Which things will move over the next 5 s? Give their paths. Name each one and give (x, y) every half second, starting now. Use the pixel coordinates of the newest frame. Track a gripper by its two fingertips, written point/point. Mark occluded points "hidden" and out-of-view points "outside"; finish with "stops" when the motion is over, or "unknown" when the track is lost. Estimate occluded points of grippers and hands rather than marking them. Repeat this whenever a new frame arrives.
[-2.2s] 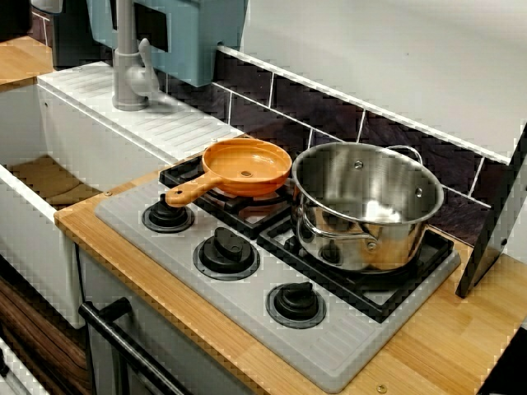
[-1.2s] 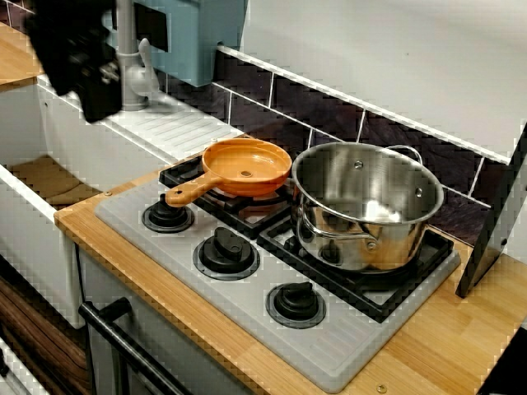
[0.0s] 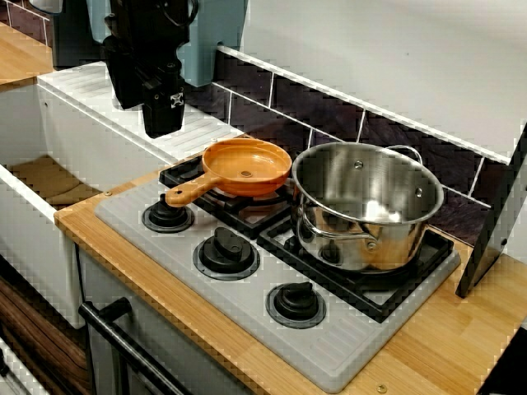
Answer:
orange frying pan: (236, 171) (236, 171) (236, 171) (236, 171) (236, 171) (239, 174) (215, 149) (185, 117) (163, 93) (152, 82) (152, 80)
black robot gripper: (129, 105)/(161, 133) (149, 126)/(180, 155) (169, 147)/(198, 177) (178, 169)/(207, 193) (175, 183)/(206, 210) (176, 199)/(197, 217) (149, 175)/(167, 190) (114, 140)/(133, 155) (89, 118)/(108, 134) (79, 114)/(100, 132) (81, 116)/(101, 135)

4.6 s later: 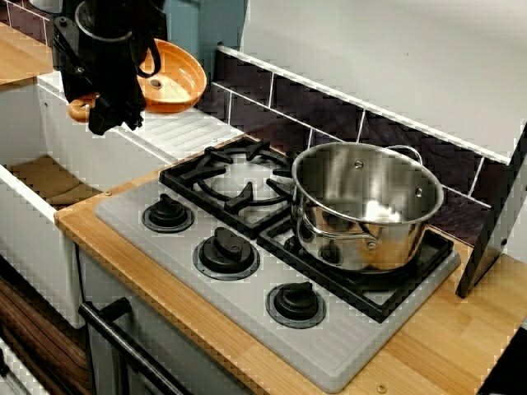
orange frying pan: (150, 80) (155, 83) (171, 101) (199, 107) (220, 121) (242, 146) (245, 156) (238, 160) (228, 165) stops
black robot gripper: (77, 114)/(98, 132) (83, 118)/(104, 137) (96, 128)/(115, 146) (126, 128)/(144, 143) (153, 141)/(170, 154) (179, 167)/(196, 180) (182, 178)/(199, 193) (174, 179)/(194, 197) (164, 179)/(189, 202) (160, 168)/(188, 198) (168, 134)/(199, 162)

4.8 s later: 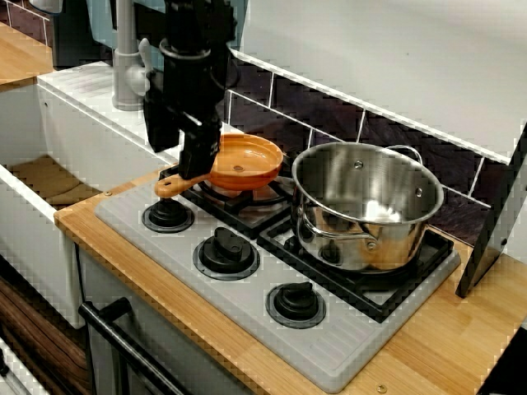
black robot gripper: (161, 148)/(190, 177) (180, 120)/(212, 146) (203, 118)/(233, 146) (226, 116)/(253, 146) (249, 114)/(274, 146) (257, 110)/(284, 137) (265, 107)/(297, 128) (276, 117)/(311, 137) (295, 128)/(333, 149) (300, 136)/(340, 156) (303, 143)/(344, 163)

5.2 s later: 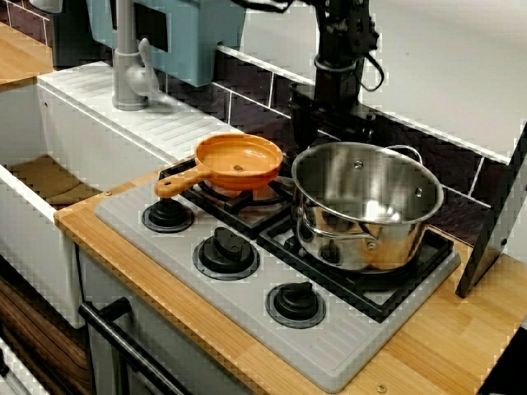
black robot gripper: (305, 146)/(345, 166) (307, 150)/(344, 167) (312, 153)/(337, 165) (318, 156)/(330, 162) (305, 143)/(314, 147) (283, 126)/(294, 132) (242, 114)/(265, 127) (201, 103)/(236, 123) (171, 102)/(206, 125) (161, 110)/(194, 130) (166, 118)/(198, 137)

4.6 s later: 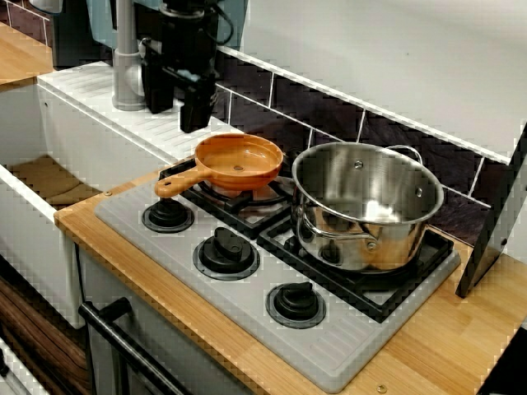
orange frying pan: (228, 165) (228, 165) (227, 165) (224, 164) (221, 163) (217, 145) (220, 119) (243, 105) (273, 107) (307, 126) (333, 148)
black robot gripper: (159, 111)/(191, 131) (168, 119)/(200, 138) (176, 127)/(205, 144) (183, 135)/(205, 147) (191, 143)/(204, 151) (190, 128)/(201, 134) (192, 103)/(204, 109) (214, 90)/(226, 95) (245, 90)/(257, 95) (280, 104)/(291, 110) (304, 124)/(316, 131)

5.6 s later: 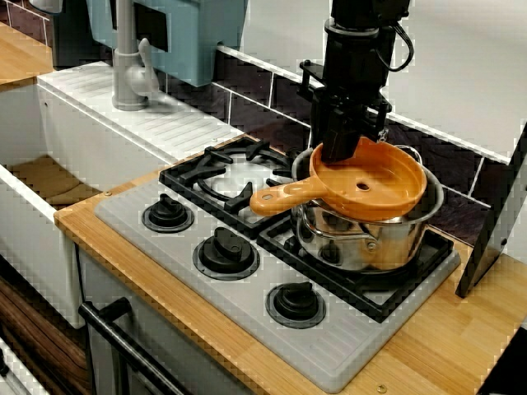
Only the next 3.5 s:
orange frying pan: (353, 181) (354, 187) (352, 185) (338, 195) (324, 204) stops
stainless steel pot: (366, 207) (365, 207) (364, 207) (363, 206) (359, 204) stops
black robot gripper: (323, 154)/(334, 161) (322, 166)/(334, 173) (319, 162)/(331, 170) (313, 158)/(334, 170) (308, 153)/(342, 174) (303, 147)/(342, 170) (310, 137)/(348, 165) (300, 125)/(339, 156)

